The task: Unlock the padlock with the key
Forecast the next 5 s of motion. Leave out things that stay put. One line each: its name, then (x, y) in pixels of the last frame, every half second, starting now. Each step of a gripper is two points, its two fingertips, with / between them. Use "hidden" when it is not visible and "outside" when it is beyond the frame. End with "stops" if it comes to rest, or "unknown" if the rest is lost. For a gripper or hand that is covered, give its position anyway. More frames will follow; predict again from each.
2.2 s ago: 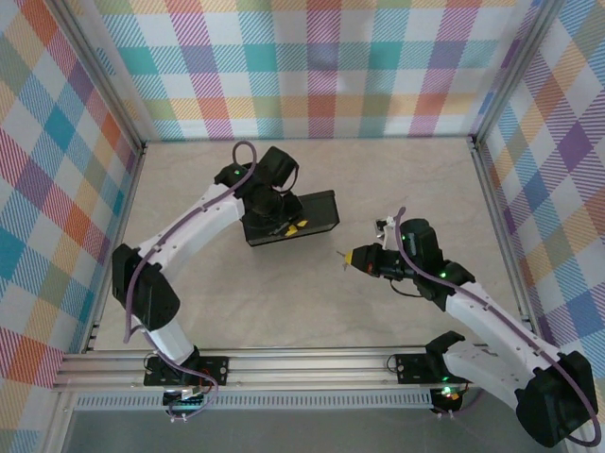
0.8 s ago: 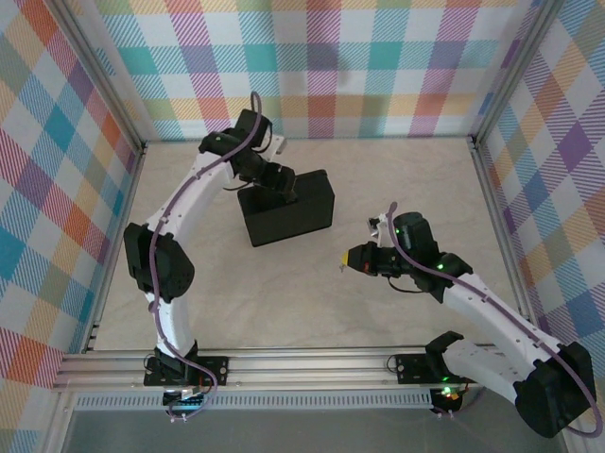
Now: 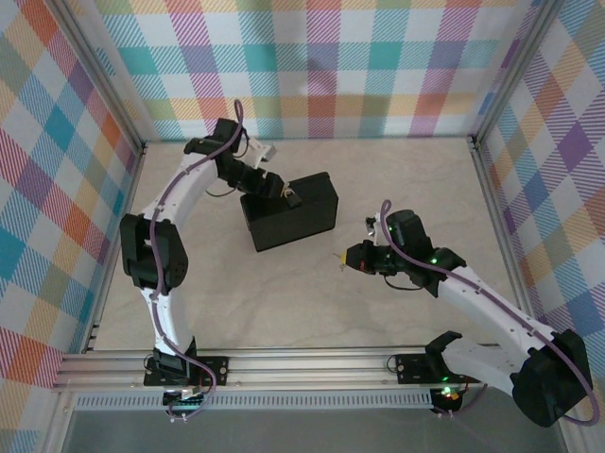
black metal box: (290, 211) (304, 229) stops
small black padlock: (293, 199) (310, 214) (312, 216) stops
small silver key: (340, 259) (342, 253) (347, 250) (345, 241) (342, 231) (340, 227) (337, 225) (335, 224) (333, 225) stops
robot's left gripper: (267, 190)/(283, 193) (288, 215)/(303, 217) (289, 188)/(302, 201) (311, 192)/(307, 216) (320, 204)/(311, 226) (323, 213)/(315, 229) (322, 216)/(317, 225) stops
robot's right gripper: (343, 259)/(343, 259) (344, 253)/(345, 253) (350, 251)/(351, 251) (349, 244)/(350, 245) (348, 230)/(349, 230) (346, 227)/(346, 228) (341, 225)/(342, 226) (340, 224)/(340, 224) (335, 225)/(336, 225) (335, 227)/(335, 227) (336, 231)/(336, 231)

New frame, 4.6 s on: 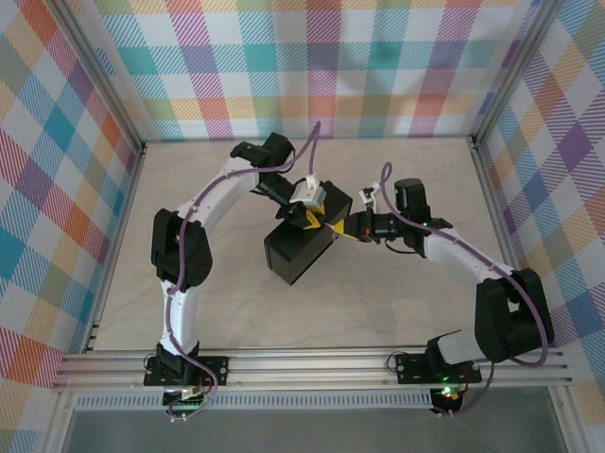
small silver key: (331, 226) (332, 227) (332, 226) (330, 226) (329, 226) (329, 225) (329, 224) (328, 223) (327, 223) (322, 221) (319, 220)
robot's right gripper: (336, 229)/(336, 229) (336, 230)/(336, 230) (336, 229)/(336, 229) (334, 228)/(334, 228) (333, 229)/(333, 229) (333, 228)/(333, 228) (334, 227)/(334, 227) (334, 226)/(334, 226) (332, 225)/(332, 225) (325, 224)/(325, 224) (321, 221)/(321, 221)

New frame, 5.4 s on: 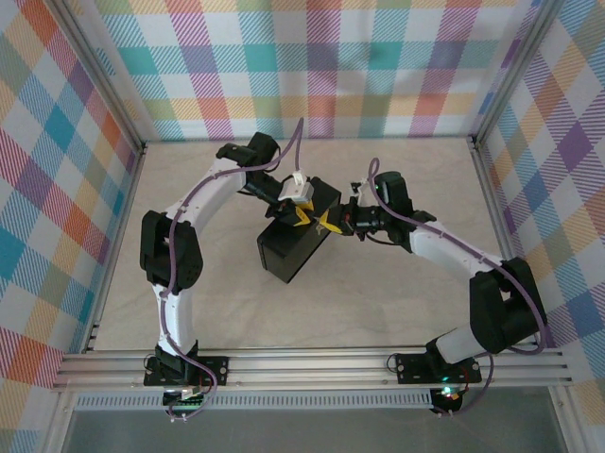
robot's right gripper: (320, 221)/(320, 222) (318, 220)/(318, 220) (315, 217)/(315, 218) (313, 218)/(314, 218) (313, 217)/(314, 218) (313, 217)/(314, 219) (314, 216)/(317, 220) (319, 215)/(326, 221) (326, 219)/(333, 225) (327, 217)/(331, 221) (326, 217)/(329, 220)

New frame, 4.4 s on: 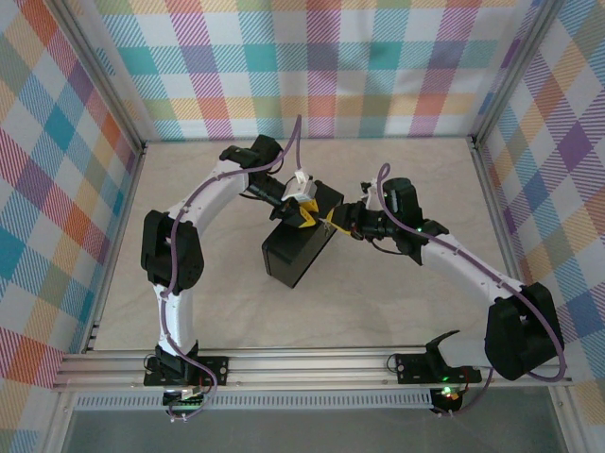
robot's right gripper: (327, 218)/(332, 222) (326, 217)/(329, 221) (327, 222)/(328, 222) (328, 220)/(328, 220) (322, 218)/(323, 218) (331, 220)/(335, 223) (339, 230)/(343, 223) (325, 231)/(326, 223) (326, 226)/(329, 218) (323, 224)/(325, 215) (319, 221)/(320, 219)

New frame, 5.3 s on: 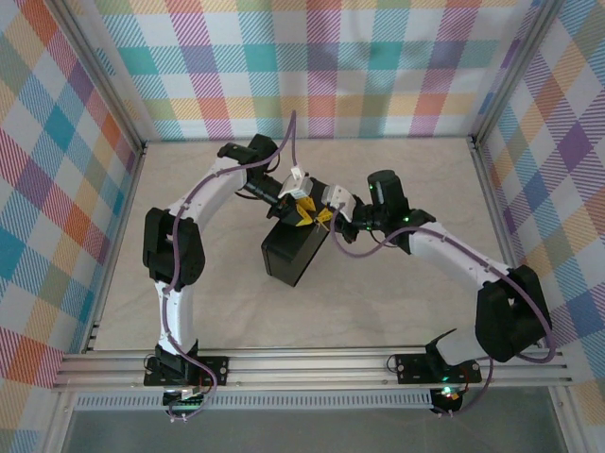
black metal box: (299, 231) (296, 231) (295, 230) (295, 229) (295, 229) (295, 229) (295, 229) (295, 229) (296, 229) (297, 225) (302, 219)
small black padlock: (307, 214) (305, 214) (304, 213) (303, 213) (302, 214) (302, 214) (303, 214) (303, 214) (303, 213) (302, 208) (302, 197)
robot's left gripper: (314, 214)/(312, 221) (311, 213)/(309, 220) (312, 210)/(309, 222) (305, 198)/(302, 210) (298, 178)/(302, 186) (257, 188)/(269, 188) (260, 210)/(272, 209) (266, 214)/(277, 214) (268, 214)/(279, 215) (268, 214)/(279, 214) (281, 222)/(291, 222)
robot's right gripper: (318, 219)/(318, 218) (316, 217)/(316, 217) (318, 216)/(318, 216) (324, 212)/(327, 213) (314, 217)/(329, 204) (306, 220)/(312, 198) (306, 224)/(308, 206) (306, 223)/(308, 208) (306, 217)/(309, 210) (304, 210)/(309, 208) (300, 199)/(306, 201)

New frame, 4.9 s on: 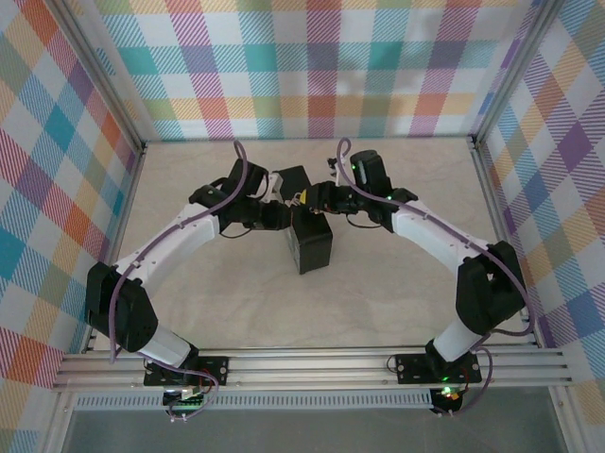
small black padlock: (302, 198) (300, 195) (298, 192) (295, 190) (292, 189) (290, 189) hidden hidden (368, 235) stops
robot's left gripper: (279, 220)/(289, 220) (282, 222)/(291, 223) (266, 203)/(277, 200) (266, 182)/(278, 177) (268, 180)/(277, 178) (265, 181)/(276, 178) (260, 178)/(273, 174) (253, 178)/(267, 174) (247, 177)/(262, 173) (220, 172)/(254, 165) (191, 181)/(224, 168)
robot's right gripper: (302, 199)/(308, 201) (298, 194)/(305, 196) (296, 192)/(302, 194) (294, 191)/(300, 193) (288, 189)/(294, 191) (295, 185)/(302, 187) (362, 203)/(369, 206) (364, 231)/(375, 234) (349, 207)/(376, 209) (357, 172)/(390, 165) (332, 194)/(362, 190)

